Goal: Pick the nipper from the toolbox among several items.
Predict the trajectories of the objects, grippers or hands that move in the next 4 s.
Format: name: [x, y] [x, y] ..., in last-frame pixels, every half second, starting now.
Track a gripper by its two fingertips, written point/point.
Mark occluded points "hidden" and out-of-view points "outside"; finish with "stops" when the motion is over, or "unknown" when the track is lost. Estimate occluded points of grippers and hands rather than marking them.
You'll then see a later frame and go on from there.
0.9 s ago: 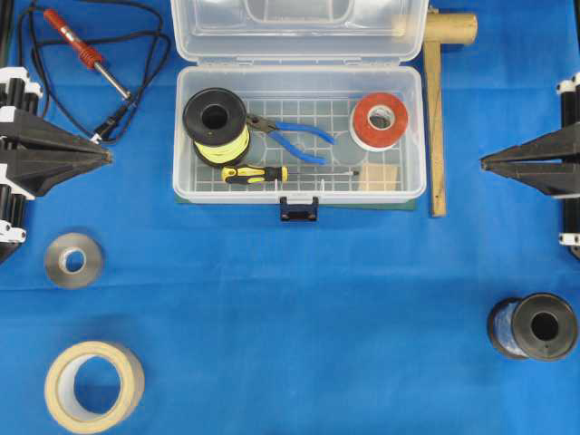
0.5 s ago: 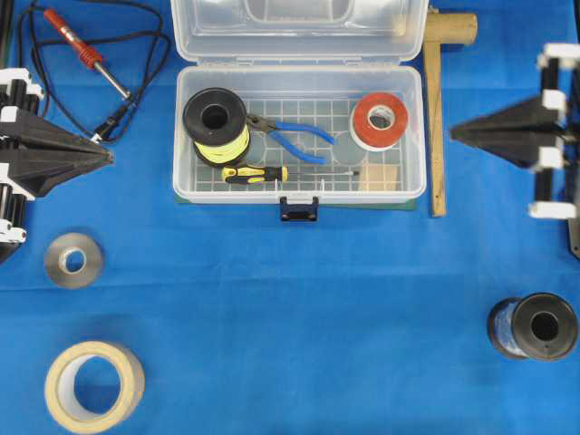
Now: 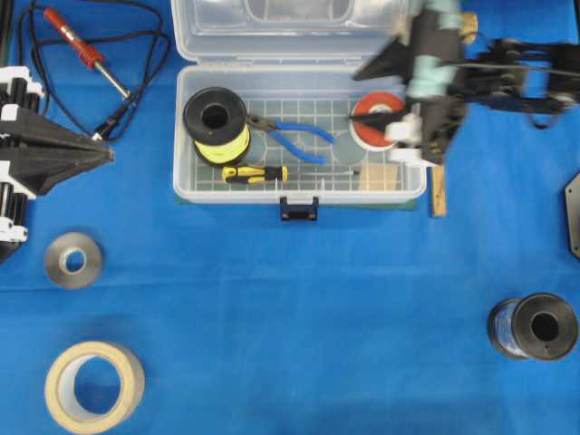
blue-handled nipper pliers: [290, 137] [290, 137] [289, 134] [292, 173] [297, 241] [301, 290] [302, 297] stops
robot's left gripper: [103, 154]/[103, 160] [106, 154]/[105, 160] [106, 154]/[106, 160] [106, 155]/[106, 160] [108, 147]/[108, 153] stops
robot's right gripper: [347, 125]/[358, 73] [300, 139]/[308, 99] [297, 131]/[299, 119] [301, 98]/[304, 84] [333, 176]/[333, 159] [316, 287]/[315, 272] [318, 292]/[318, 278] [337, 287]/[336, 227] [468, 238]/[461, 169]

